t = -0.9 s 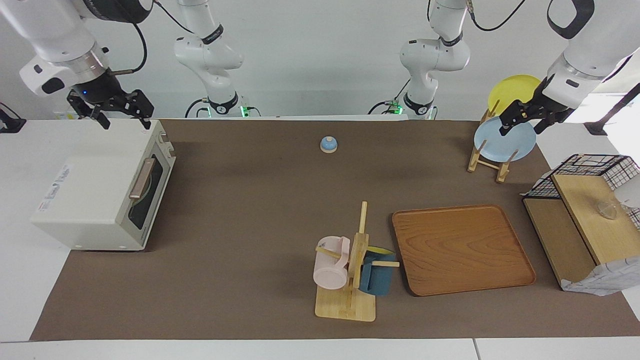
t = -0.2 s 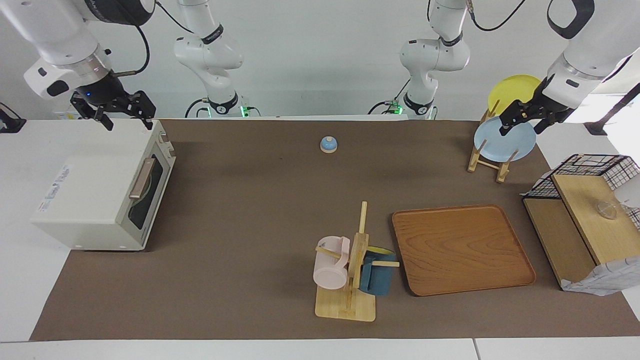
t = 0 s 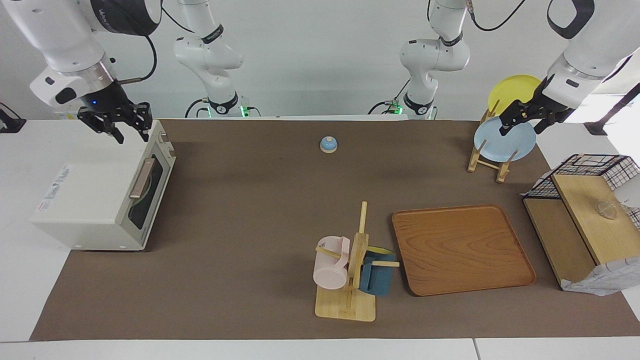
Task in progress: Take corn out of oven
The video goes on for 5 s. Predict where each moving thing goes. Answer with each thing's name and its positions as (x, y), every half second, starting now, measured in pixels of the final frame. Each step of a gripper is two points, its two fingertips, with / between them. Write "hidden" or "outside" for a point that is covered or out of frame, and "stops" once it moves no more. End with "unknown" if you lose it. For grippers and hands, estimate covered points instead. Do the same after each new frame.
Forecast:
oven door with glass window: (147, 190) (147, 190) (147, 190) (151, 192) (169, 200) (180, 205) stops
pale green plate: hidden hidden hidden hidden hidden (142, 189) (143, 189) (148, 191) (166, 197) (251, 178) (337, 183)
yellow corn cob: hidden hidden hidden hidden hidden (149, 187) (150, 188) (153, 191) (172, 195) (252, 177) (339, 182)
robot's right gripper: (121, 141)/(146, 139) (141, 174)/(141, 174) (142, 182)/(142, 182) (153, 185)/(153, 185) (194, 206)/(195, 206) (210, 222)/(210, 222) (179, 199)/(195, 200) (170, 197)/(188, 199) (188, 196)/(190, 196) (281, 175)/(282, 175) (365, 187)/(366, 188)

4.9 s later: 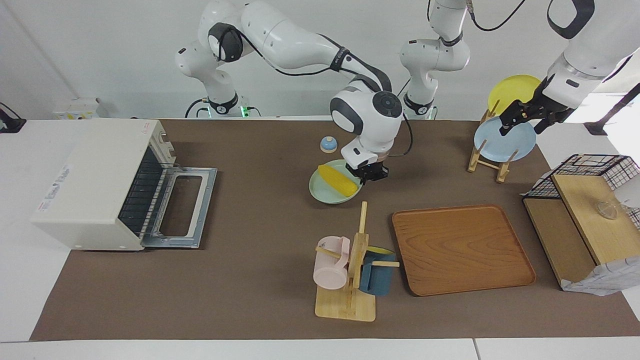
oven door with glass window: (181, 207) (181, 207) (181, 207) (181, 207) (180, 206) (168, 199) (149, 191) stops
yellow corn cob: (338, 180) (342, 189) (342, 189) (342, 189) (342, 189) (342, 189) (380, 195) (453, 216) (464, 235) (471, 250) (471, 250)
robot's left gripper: (505, 133)/(537, 130) (505, 133)/(537, 130) (490, 140)/(521, 138) (395, 176)/(421, 171) (359, 195)/(383, 188) (338, 201)/(355, 194) (371, 206)/(385, 200) (452, 228)/(468, 225) (471, 253)/(489, 250) (492, 212)/(523, 208) (505, 132)/(538, 132)
robot's right gripper: (362, 184)/(363, 184) (361, 192)/(377, 196) (268, 203)/(285, 206) (221, 212)/(222, 212) (209, 214)/(209, 214) (187, 197)/(188, 197) (144, 168)/(150, 168) (125, 123)/(161, 122) (118, 127)/(158, 127) stops

